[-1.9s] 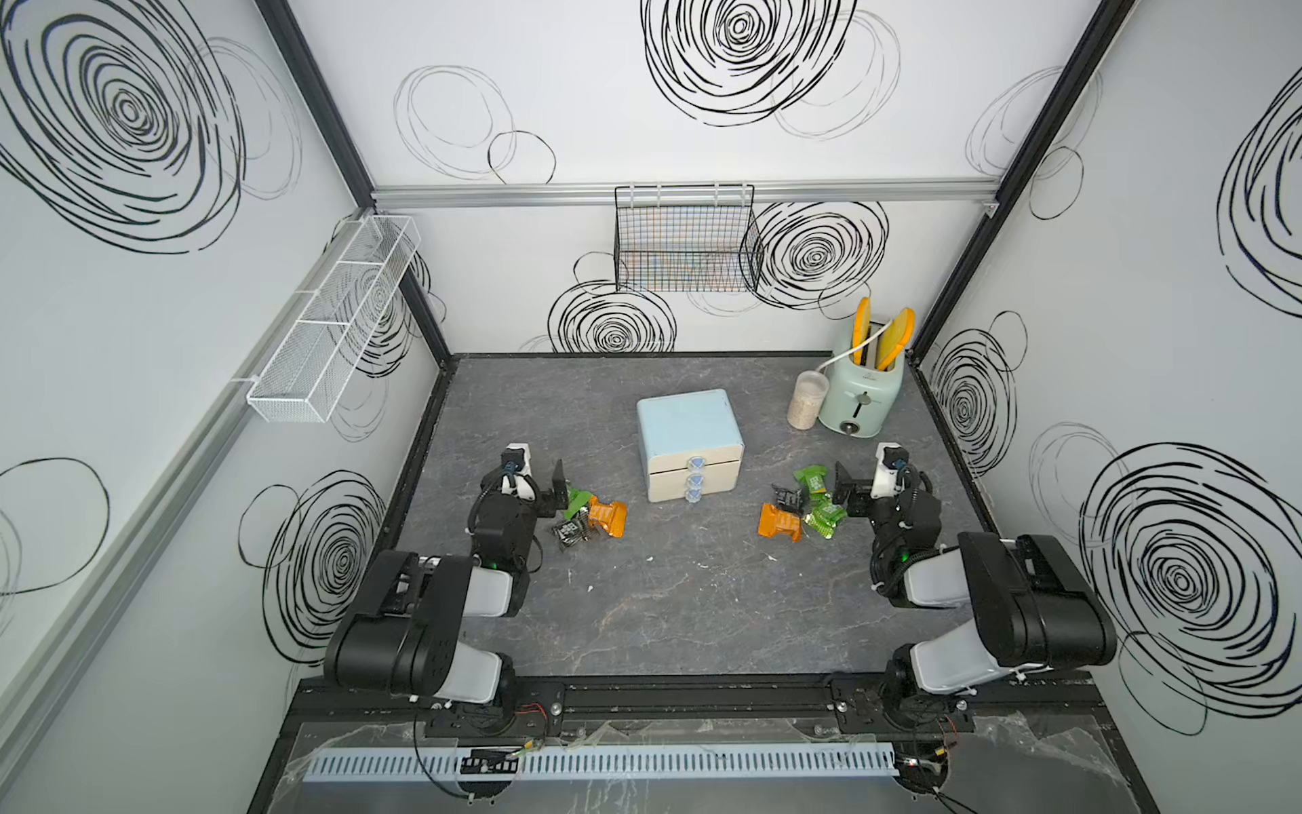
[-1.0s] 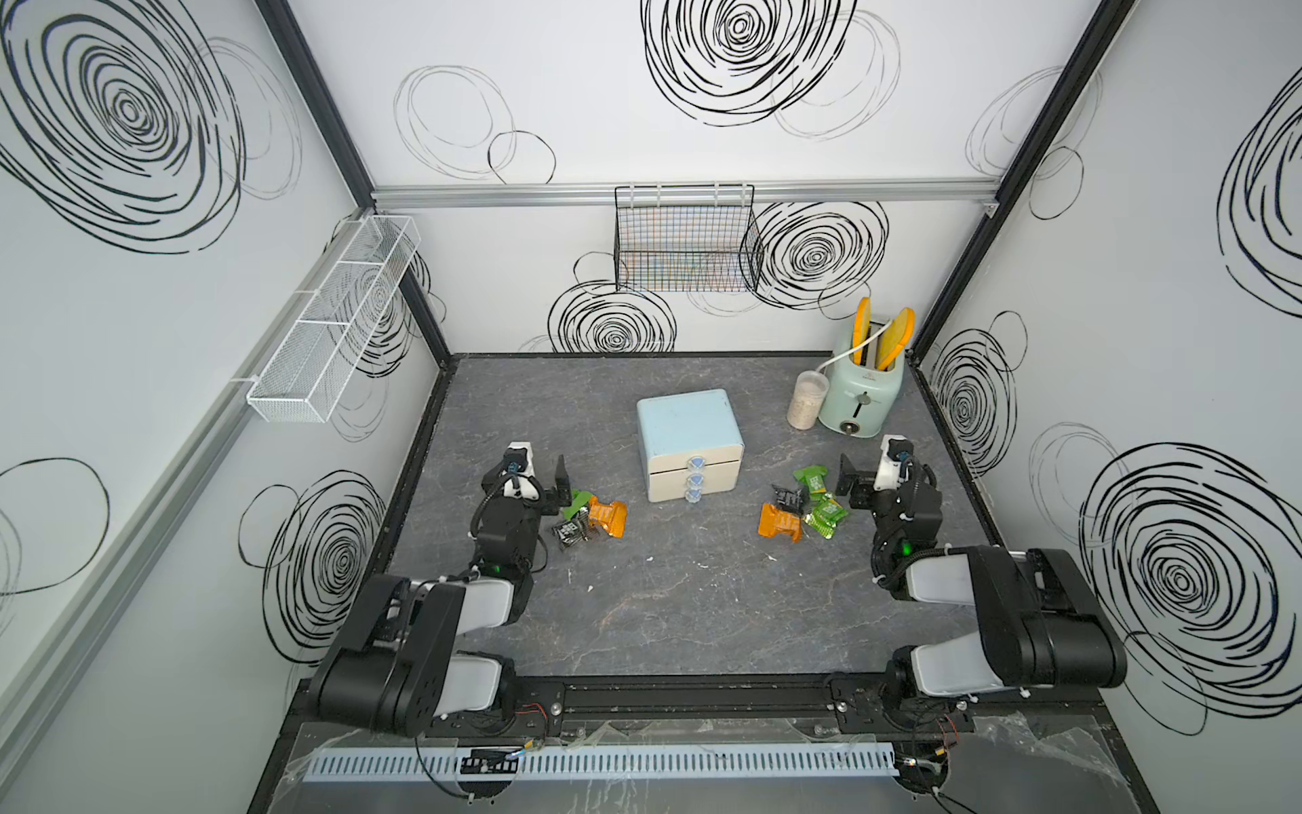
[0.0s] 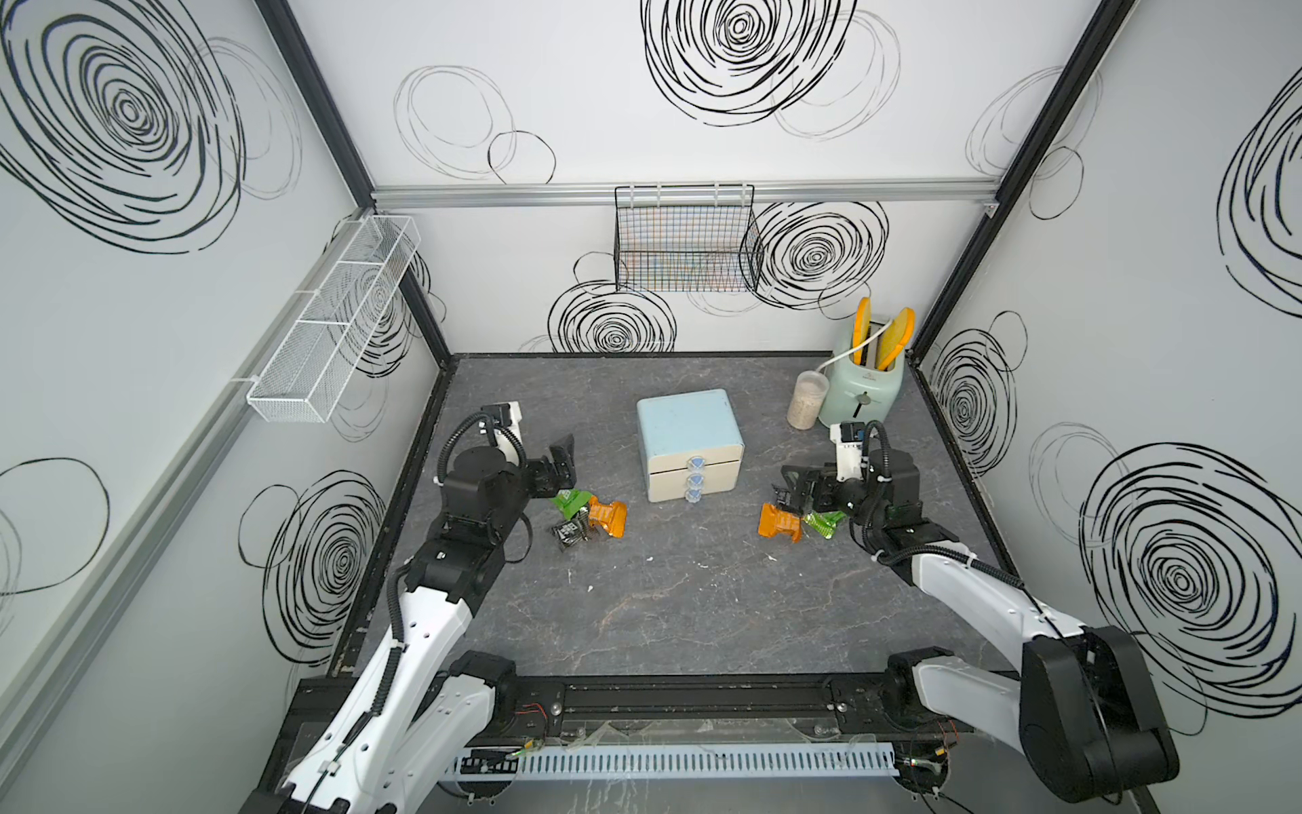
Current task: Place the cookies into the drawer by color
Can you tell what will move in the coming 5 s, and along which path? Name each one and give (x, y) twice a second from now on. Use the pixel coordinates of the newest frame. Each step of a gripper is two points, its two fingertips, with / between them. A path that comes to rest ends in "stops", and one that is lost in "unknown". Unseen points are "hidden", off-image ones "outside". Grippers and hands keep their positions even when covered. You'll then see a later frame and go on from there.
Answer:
cream top drawer: (690, 442) (690, 442) (690, 442) (690, 442) (690, 442) (690, 442) (690, 442) (692, 448) (696, 462) (700, 473) (701, 474)
robot's right gripper: (781, 470)/(822, 467) (719, 505)/(753, 491) (691, 498)/(717, 489) (688, 478)/(709, 474) (686, 472)/(705, 471) (685, 467)/(704, 466) (686, 466)/(700, 466) (691, 476)/(705, 475) (698, 493)/(711, 491) (701, 506)/(715, 504) (693, 509)/(722, 506)

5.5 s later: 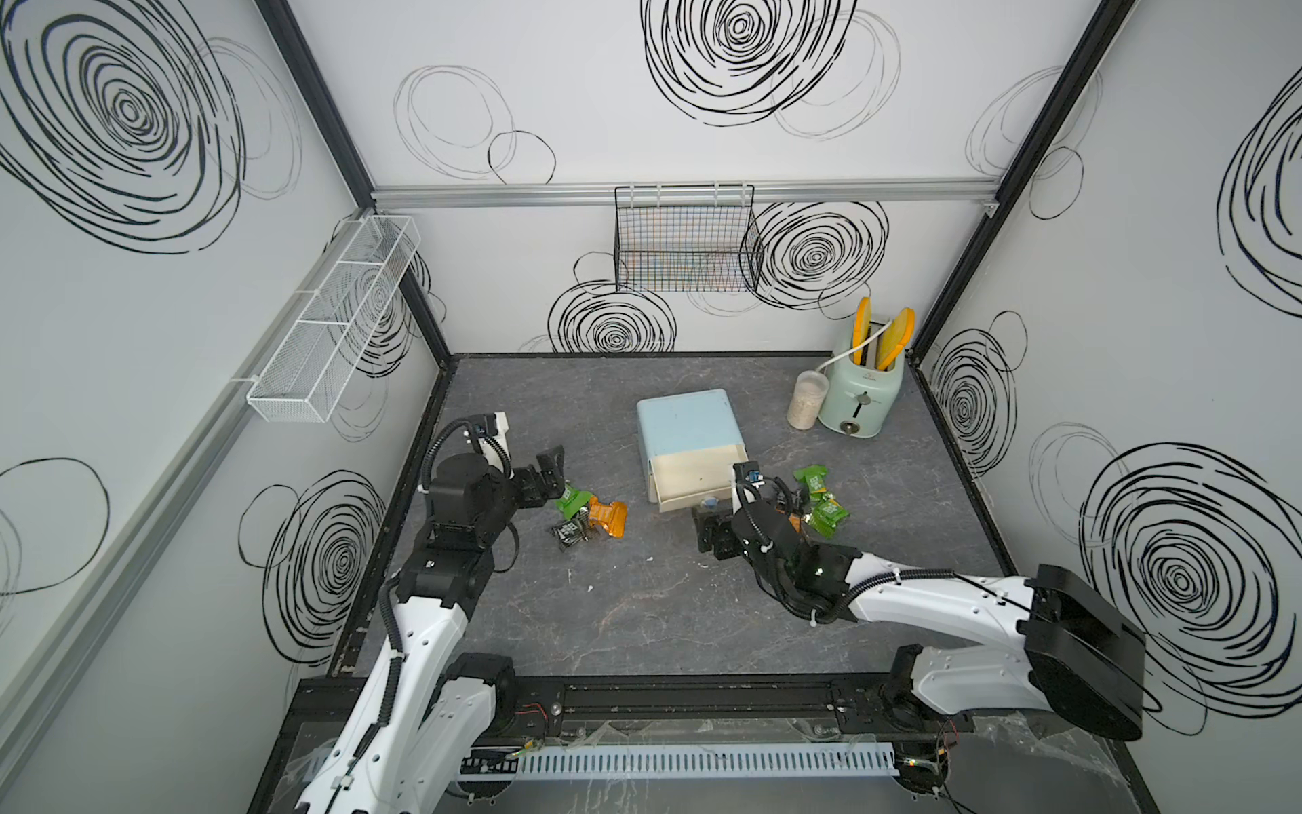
robot's right gripper: (694, 510)/(738, 501) (758, 499)/(806, 497) (824, 490)/(860, 504) (827, 510)/(853, 529) (825, 506)/(845, 523) (828, 506)/(839, 516) (836, 505)/(839, 508) (838, 510)/(846, 515) (830, 520)/(838, 526) (817, 507)/(839, 523) (810, 495)/(839, 513)

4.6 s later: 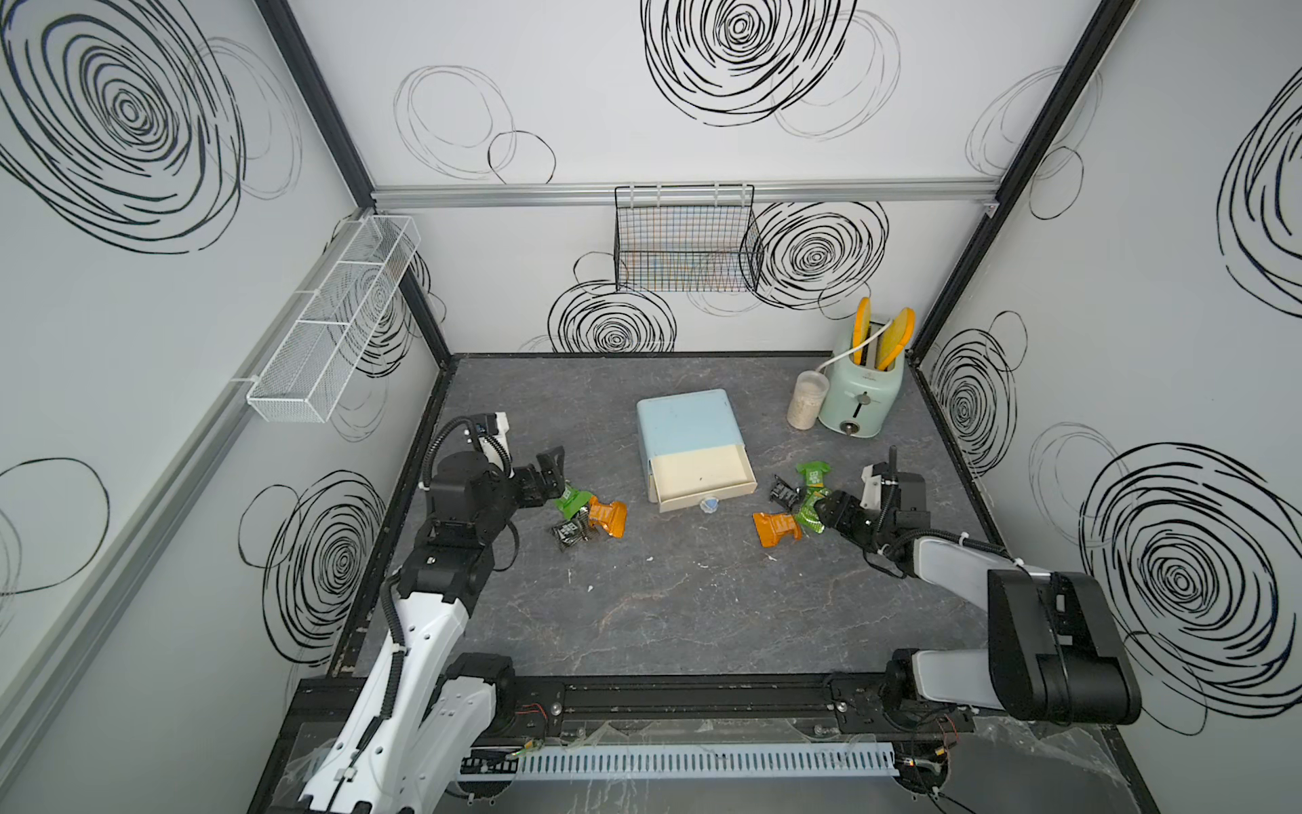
green cookie packet: (812, 513) (812, 513) (812, 513) (810, 509) (813, 507) (817, 493) (783, 463) (734, 454) (712, 461) (707, 467) (702, 476)
robot's right gripper: (814, 505)/(840, 521) (811, 494)/(838, 511) (808, 489)/(836, 505) (802, 490)/(830, 503) (814, 493)/(825, 497) (810, 469)/(819, 472) (779, 420)/(786, 423) (716, 432)/(721, 432) (698, 439)/(703, 438) (692, 443)/(706, 440) (703, 427)/(728, 421)

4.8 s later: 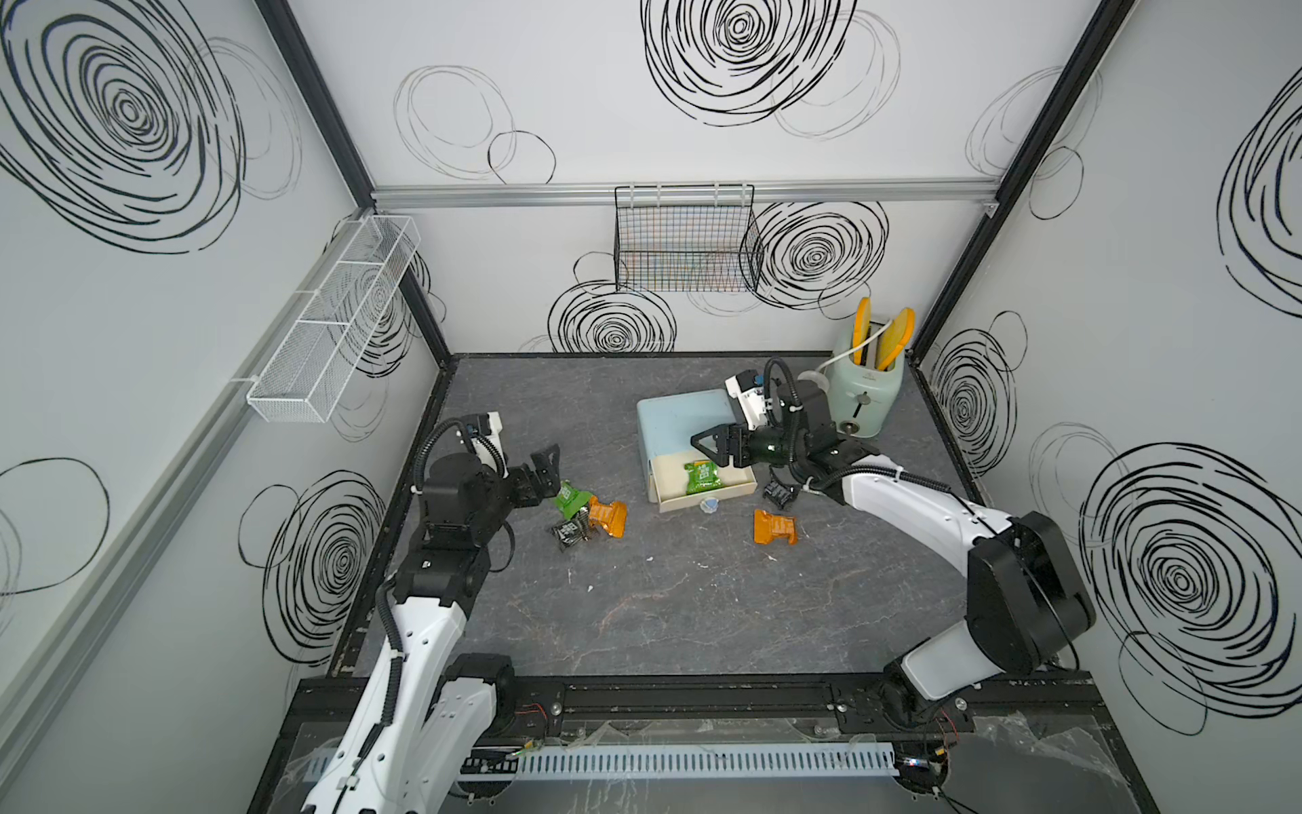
green cookie packet: (572, 501) (572, 501) (572, 501) (572, 501) (572, 502) (571, 505) hidden hidden hidden (677, 457) (698, 474)
robot's left gripper: (506, 456)/(556, 448) (510, 489)/(553, 466) (523, 515)/(563, 484) (536, 506)/(573, 480) (544, 497)/(574, 479) (548, 497)/(570, 484) (543, 494)/(558, 485) (553, 442)/(571, 436) (614, 410)/(633, 411) (670, 431)/(688, 436) (688, 451)/(706, 458)
robot's right gripper: (692, 440)/(713, 435) (758, 412)/(787, 409) (791, 426)/(821, 428) (790, 430)/(820, 432) (789, 436)/(819, 437) stops

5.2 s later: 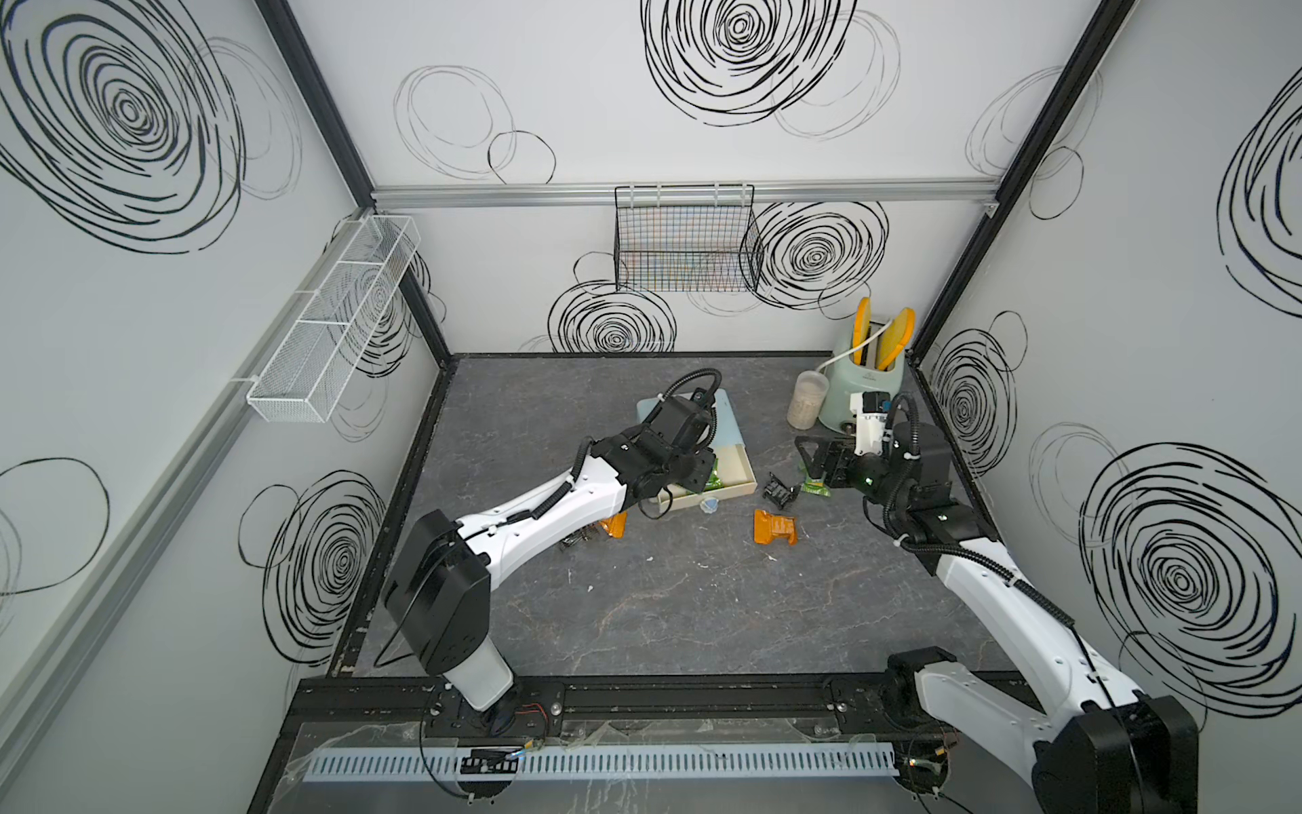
green cookie packet: (700, 476) (700, 478) (698, 490) (696, 492) (704, 492) (717, 477) (726, 472) stops
robot's left gripper: (690, 452)/(707, 460) (693, 452)/(710, 461) (686, 450)/(718, 467) (694, 455)/(714, 466) (707, 458)/(725, 470) (719, 448)/(739, 461) (717, 438)/(748, 458) (628, 406)/(664, 415) (549, 431)/(586, 432) (542, 439)/(579, 441) (536, 437)/(573, 437)
robot's right gripper: (797, 439)/(827, 441) (799, 441)/(830, 442) (799, 441)/(830, 442) (800, 441)/(830, 442) (801, 442)/(832, 443) (807, 440)/(838, 443) (809, 440)/(841, 442) (810, 453)/(842, 460) (810, 468)/(842, 477) (802, 465)/(834, 473) (804, 473)/(830, 479)

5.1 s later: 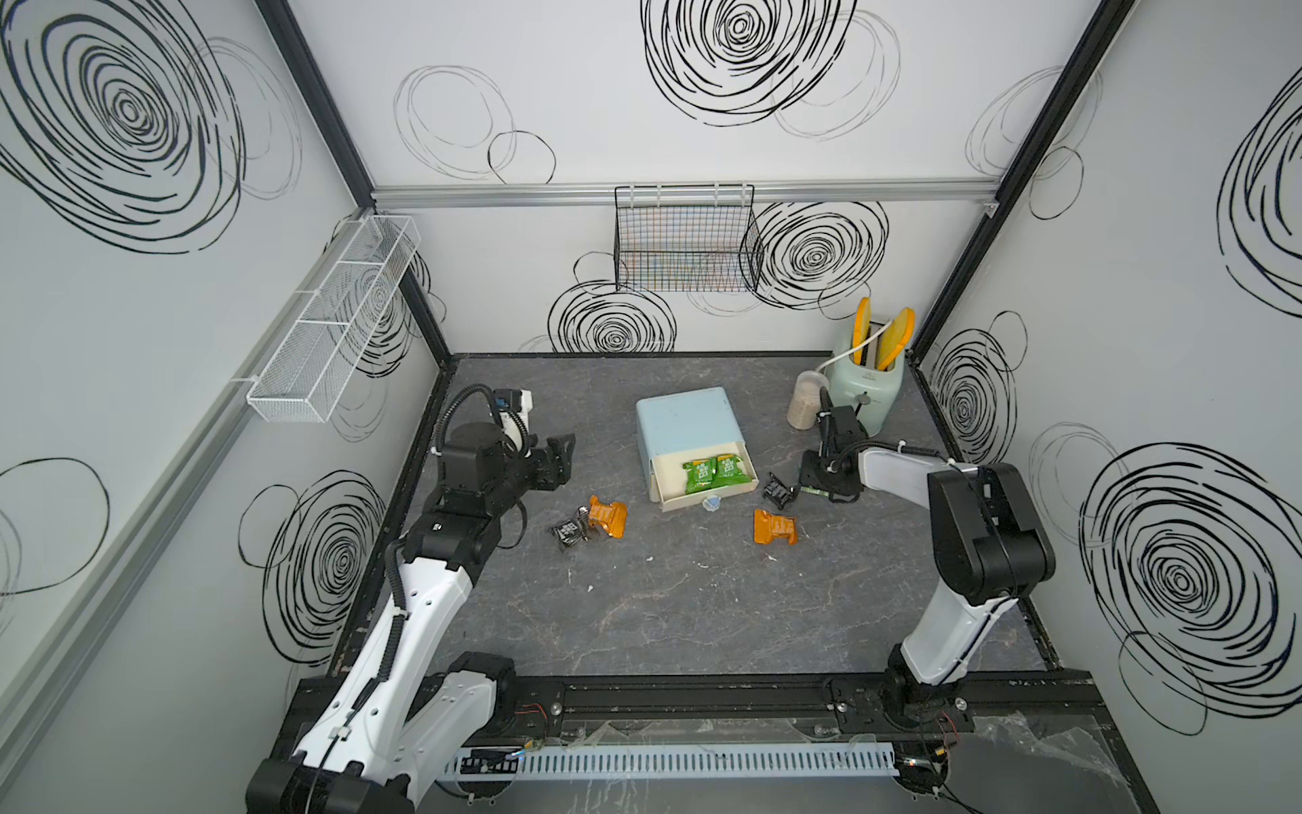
green cookie packet: (816, 478) (813, 464) (786, 414) (722, 421) (705, 443) (687, 466) (680, 474) stops
robot's left gripper: (537, 437)/(573, 437) (537, 438)/(573, 438) (538, 437)/(574, 437) (537, 437)/(573, 437) (535, 437)/(570, 436) (535, 438)/(570, 437) (535, 439)/(570, 438) (534, 439)/(569, 437) (544, 439)/(577, 438) (608, 414)/(641, 415) (642, 373)/(677, 376)
robot's right gripper: (804, 474)/(829, 480) (810, 468)/(825, 472) (779, 414)/(792, 413) (724, 436)/(733, 424) (696, 475)/(701, 459) (691, 483)/(694, 466) (685, 482)/(687, 465) (687, 491)/(691, 456) (695, 462)/(706, 427) (733, 474)/(753, 449) (735, 503)/(751, 490)

